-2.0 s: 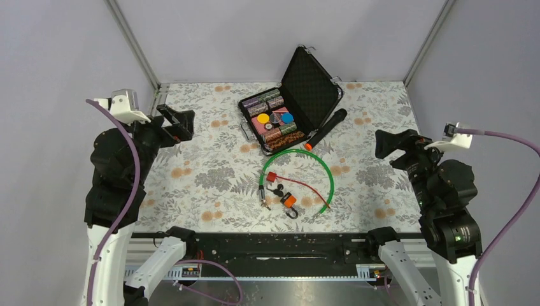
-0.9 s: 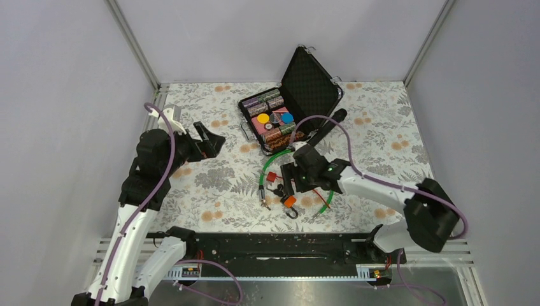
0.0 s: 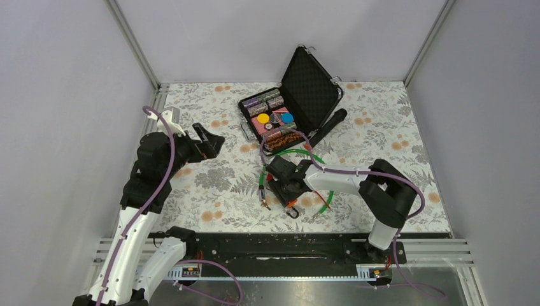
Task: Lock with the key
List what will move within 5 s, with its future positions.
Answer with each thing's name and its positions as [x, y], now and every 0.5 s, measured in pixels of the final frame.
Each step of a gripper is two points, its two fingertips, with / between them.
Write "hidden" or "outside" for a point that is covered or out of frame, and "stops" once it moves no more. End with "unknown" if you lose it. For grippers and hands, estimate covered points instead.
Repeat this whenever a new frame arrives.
orange padlock: [289, 204] hidden hidden hidden hidden hidden [281, 171] [279, 172] stops
robot's left gripper: [201, 141]/[223, 137] [228, 159]/[243, 154] [263, 173]/[274, 174] [278, 185]/[286, 185] [284, 191]/[287, 191] [284, 182]/[286, 181] [277, 170]/[280, 169] [275, 170]/[276, 169] stops
robot's right gripper: [284, 203]/[294, 196] [287, 190]/[295, 180] [284, 196]/[287, 182] [282, 200]/[284, 186] [280, 197]/[283, 183] [280, 193]/[292, 169] [294, 183]/[306, 169] [282, 187]/[288, 171] [279, 189]/[283, 177] [279, 188]/[284, 173] [280, 180]/[280, 180]

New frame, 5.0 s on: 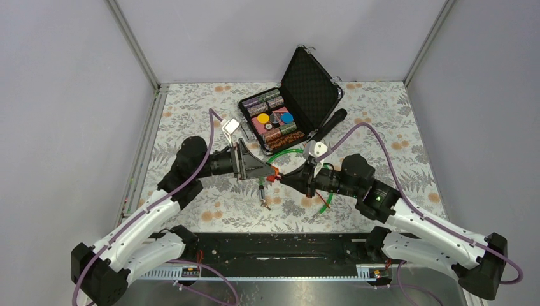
orange padlock: [277, 173] [280, 175] [288, 183] [287, 186] [286, 187] [288, 181] [289, 170] [287, 171] [284, 173] [282, 173] [280, 170]
black-headed keys on ring: hidden [264, 172] [272, 179] [273, 182] hidden hidden hidden hidden hidden hidden hidden
robot's left gripper: [271, 171]/[275, 170] [259, 148]/[270, 159] [284, 165]/[283, 186] [290, 180]/[287, 194] [289, 184]/[287, 192] [288, 180]/[288, 186] [285, 170]/[286, 174] [283, 173]/[284, 177] [281, 173]/[281, 178] stops
robot's right gripper: [281, 178]/[281, 178] [288, 181]/[288, 181] [298, 190]/[298, 190] [297, 193]/[297, 193] [296, 194]/[296, 194] [292, 195]/[298, 179] [301, 178]/[313, 162] [297, 175]/[306, 163] [296, 178]/[299, 170] [293, 178]/[295, 173] [289, 175]/[289, 175]

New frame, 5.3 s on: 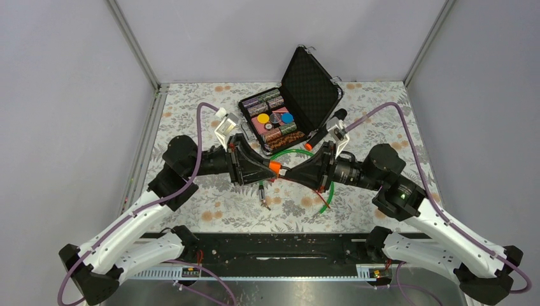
orange padlock: [278, 168] [278, 168] [286, 187] [291, 202] [291, 198] [292, 187] [292, 174] [289, 176] [285, 176] [278, 164] [273, 152]
black-headed keys on ring: hidden hidden [273, 205] [274, 206] [275, 207] [278, 200] [283, 186] [279, 190] [278, 193] [275, 186] hidden
robot's left gripper: [279, 170]/[279, 175] [281, 170]/[282, 174] [275, 163]/[282, 179] [290, 190]/[290, 205] [290, 204]/[290, 206] [295, 179]/[296, 182] [294, 169]/[294, 172] [292, 170]/[292, 176] [293, 177]/[293, 180] [285, 159]/[286, 161] [277, 143]/[278, 146]
robot's right gripper: [283, 174]/[283, 174] [281, 172]/[281, 172] [301, 185]/[301, 185] [297, 202]/[297, 202] [296, 201]/[296, 201] [295, 183]/[304, 170] [292, 165]/[302, 156] [286, 159]/[286, 159] [280, 166]/[286, 157] [277, 171]/[284, 156] [265, 172]/[267, 165]

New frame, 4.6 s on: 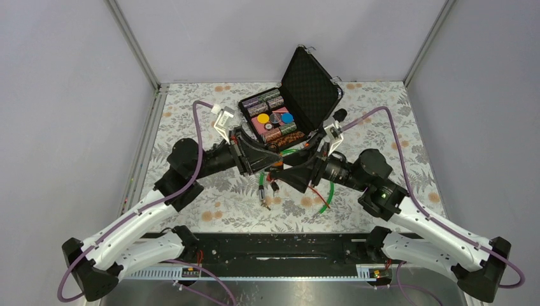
orange padlock: [276, 159] [272, 149] [270, 148] [253, 140] [236, 141] [214, 147] [215, 149] stops
black-headed keys on ring: [274, 183] hidden [272, 175] [275, 190] [259, 178] [232, 151] [229, 155] stops
robot's left gripper: [282, 153]/[283, 156] [277, 142]/[278, 145] [275, 140]/[276, 143] [258, 131]/[258, 133] [236, 120]/[240, 119] [213, 146]/[216, 144] [216, 149]/[221, 145] [204, 150]/[216, 141] [205, 145]/[225, 135] [222, 159]/[242, 154] [218, 153]/[238, 148]
robot's right gripper: [275, 172]/[280, 159] [264, 171]/[267, 163] [265, 165]/[265, 165] [269, 186]/[269, 186] [256, 169]/[256, 169] [229, 145]/[229, 145] [224, 145]/[224, 145] [222, 150]/[234, 150] [256, 150]/[272, 148] [279, 183]/[293, 176] [273, 182]/[283, 172]

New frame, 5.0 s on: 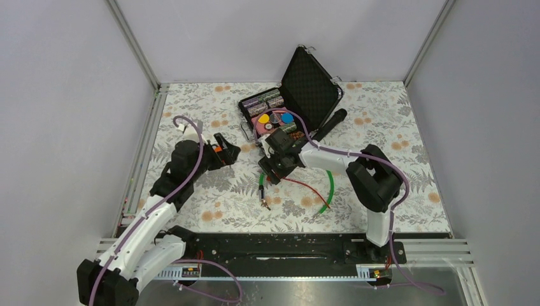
red cable lock: [294, 185] [293, 187] [293, 185] [288, 183] [283, 187] [281, 186] [279, 182] [275, 182] [271, 187] [270, 177] [271, 159]
robot's left gripper: [218, 154]/[239, 148] [213, 153]/[235, 147] [221, 154]/[240, 150] [252, 162]/[262, 160] [261, 164]/[266, 163] [262, 166]/[265, 164] [261, 165]/[263, 164] [258, 160]/[261, 159] [250, 157]/[264, 153] [240, 153]/[258, 150] [257, 169]/[268, 168]
robot's right gripper: [273, 182]/[284, 172] [272, 184]/[277, 178] [273, 176]/[278, 170] [268, 171]/[274, 166] [265, 174]/[270, 169] [263, 173]/[269, 169] [267, 181]/[281, 171] [274, 188]/[279, 184] [271, 192]/[271, 192] [270, 183]/[270, 183] [268, 162]/[268, 162]

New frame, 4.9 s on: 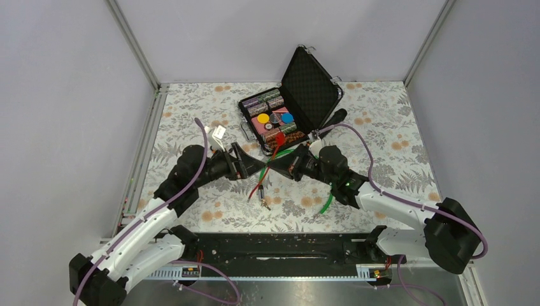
red cable lock: [271, 160] [269, 157] [267, 163] [263, 167] [260, 171] [260, 175] [262, 179] [263, 184] [265, 186] [272, 171] [277, 151]
robot's left gripper: [254, 166]/[266, 164] [269, 173]/[272, 172] [269, 175]/[269, 175] [262, 178]/[263, 178] [258, 178]/[259, 178] [256, 183]/[257, 183] [257, 186]/[258, 186] [257, 189]/[258, 189] [253, 181]/[262, 191] [227, 155]/[244, 167] [219, 148]/[234, 162]
robot's right gripper: [268, 163]/[268, 163] [268, 160]/[268, 160] [265, 156]/[271, 164] [278, 163]/[288, 155] [271, 175]/[275, 158] [265, 179]/[266, 163] [262, 179]/[262, 174] [264, 187]/[263, 180] [263, 185]/[263, 185] [269, 171]/[269, 171] [275, 142]/[275, 142]

